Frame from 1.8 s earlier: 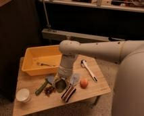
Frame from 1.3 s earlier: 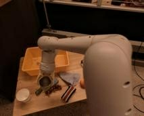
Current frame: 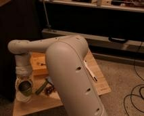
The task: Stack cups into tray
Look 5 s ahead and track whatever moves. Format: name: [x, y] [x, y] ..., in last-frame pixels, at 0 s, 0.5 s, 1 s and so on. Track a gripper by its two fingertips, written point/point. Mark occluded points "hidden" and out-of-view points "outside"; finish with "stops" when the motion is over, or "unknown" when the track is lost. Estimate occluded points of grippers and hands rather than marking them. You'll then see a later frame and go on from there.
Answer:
green cup: [26, 88] [23, 89] [24, 89] [24, 89] [22, 90] [21, 91] [22, 92] [25, 93] stops
white paper cup: [23, 96] [23, 96] [23, 96] [23, 96] [23, 96] [23, 96] [23, 96] [26, 94] stops
robot's right gripper: [26, 90]/[29, 89] [22, 91]/[25, 91] [24, 89]/[27, 90] [24, 90]/[26, 91] [22, 91]/[24, 92] [16, 91]/[27, 93] [11, 91]/[32, 93] [12, 90]/[32, 93] [11, 91]/[32, 93] [11, 91]/[32, 93] [15, 91]/[37, 91]

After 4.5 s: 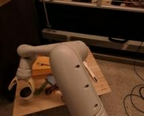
robot's right gripper: [11, 91]/[32, 93] [15, 91]/[37, 91] [16, 91]/[38, 91] [19, 88]/[39, 86] [22, 84]/[41, 84] [20, 85]/[38, 83] [20, 86]/[38, 85] [17, 92]/[35, 89] [16, 95]/[34, 91] [19, 97]/[33, 94] [25, 96]/[28, 95]

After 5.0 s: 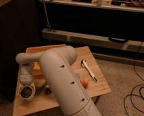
green cup: [27, 93] [27, 86] [29, 74] [39, 64] [46, 62] [45, 59] [45, 58] [48, 61] [49, 62] [49, 63] [50, 64]
white paper cup: [27, 93] [27, 86] [29, 75] [40, 65] [46, 62] [45, 60] [45, 59] [48, 62] [49, 63] [50, 63] [50, 64]
robot's right gripper: [25, 96]/[28, 95] [27, 89]/[28, 89] [28, 78]/[29, 78] [40, 65]/[41, 66] [46, 65]/[46, 66] [43, 61]/[43, 62] [43, 60]/[44, 61] [46, 63]/[47, 65] [44, 60]/[51, 69] [43, 58]/[51, 70] [43, 58]/[51, 69]

